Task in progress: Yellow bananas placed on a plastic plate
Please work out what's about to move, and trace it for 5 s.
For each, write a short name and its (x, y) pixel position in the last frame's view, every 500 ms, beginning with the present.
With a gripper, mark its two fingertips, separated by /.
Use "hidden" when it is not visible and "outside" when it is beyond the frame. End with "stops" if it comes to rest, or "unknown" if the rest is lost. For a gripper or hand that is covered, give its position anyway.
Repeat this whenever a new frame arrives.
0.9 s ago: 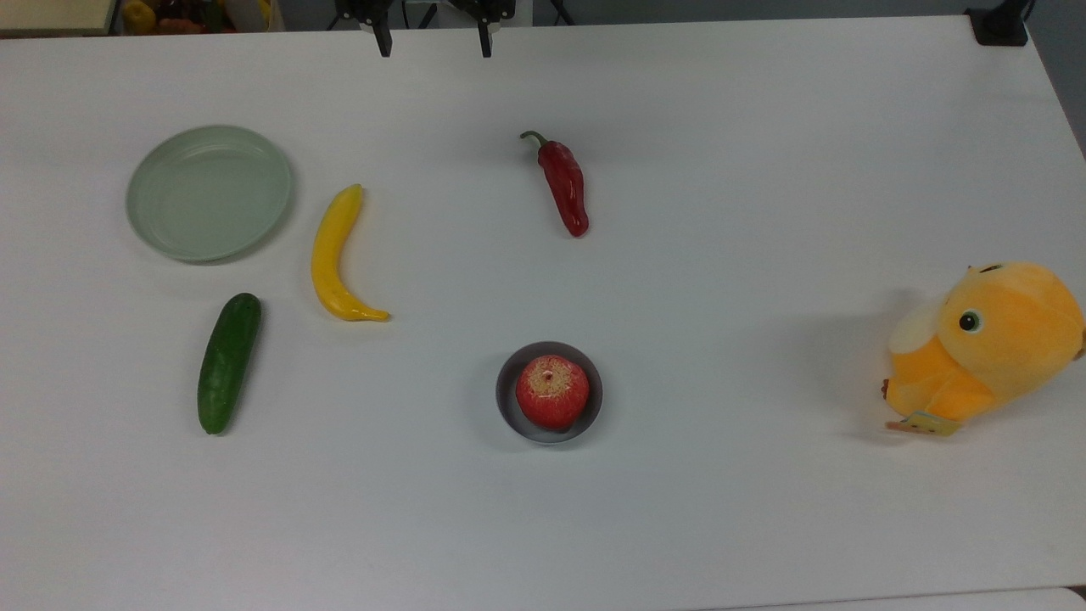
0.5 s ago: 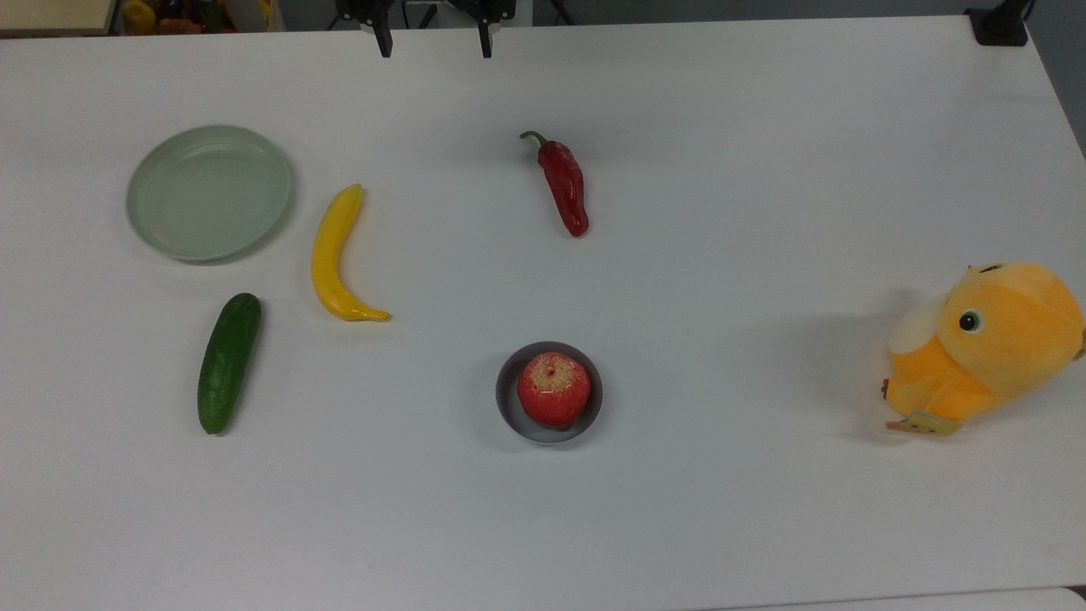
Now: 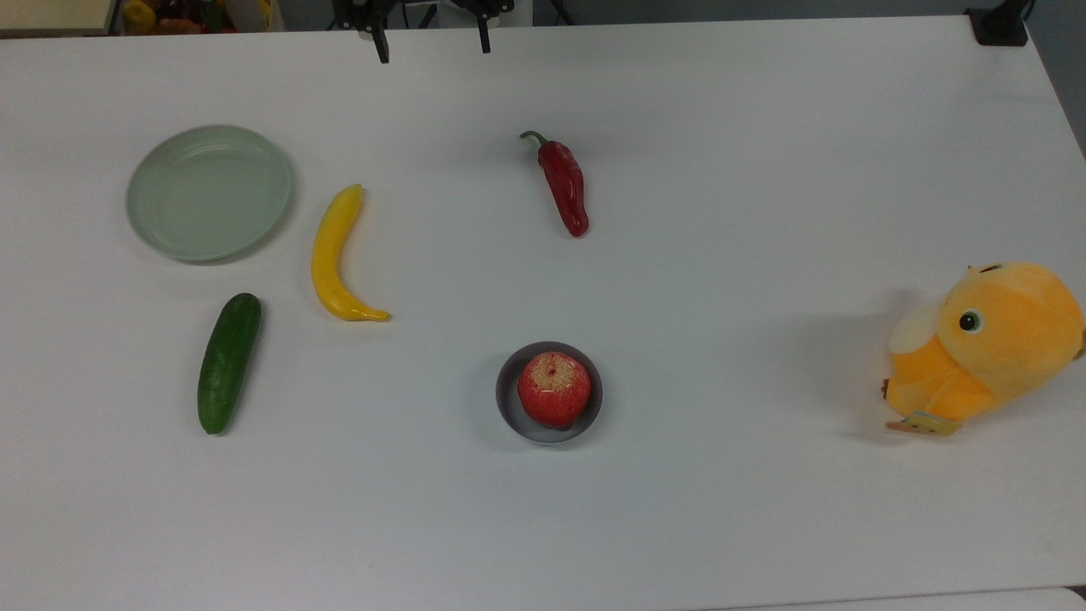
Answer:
yellow banana: (336, 261) (336, 261) (336, 261) (336, 261) (336, 261) (336, 261) (336, 261) (341, 261) (342, 259) (334, 248) (309, 197)
gripper: (388, 56)/(479, 47) (347, 64)/(436, 48) (308, 118)/(393, 107) (287, 161)/(368, 154) (290, 214)/(366, 209) (292, 243)/(365, 239) (298, 255)/(360, 251) (316, 256)/(347, 255) (320, 256)/(342, 255) (313, 245)/(336, 244) (295, 174)/(321, 172)

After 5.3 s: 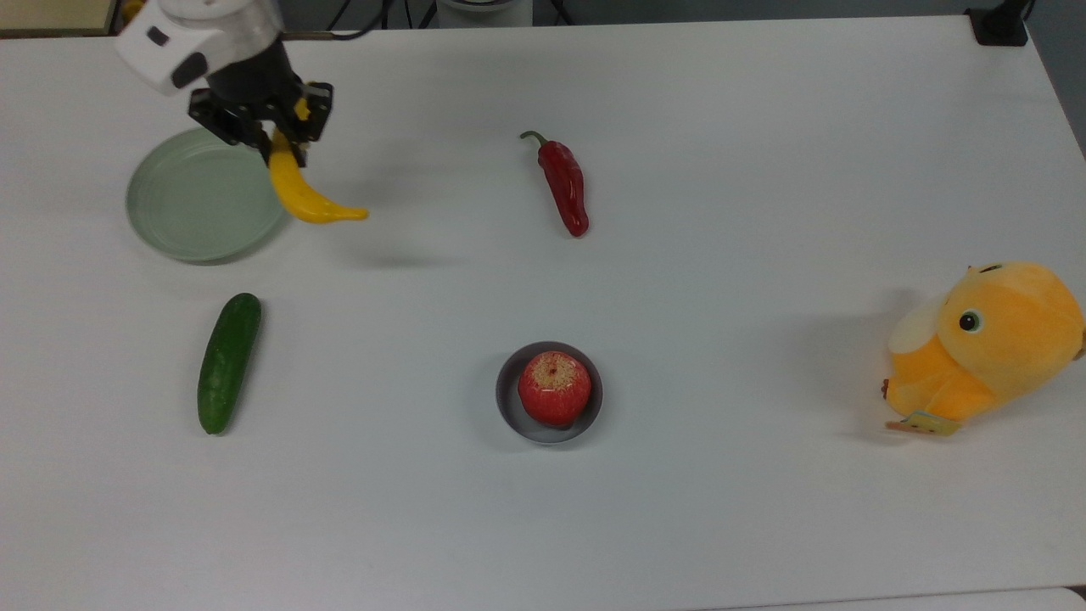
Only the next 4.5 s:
yellow banana: (295, 170) (206, 142) (186, 173) (193, 200) stops
gripper: (272, 161)/(298, 160) (188, 134)/(213, 132) (166, 174)/(189, 173) (176, 201)/(199, 199) (163, 200)/(211, 197) (147, 196)/(221, 192) (120, 138)/(198, 146) (180, 19)/(261, 37) (330, 4)/(420, 11) (373, 44)/(466, 43)

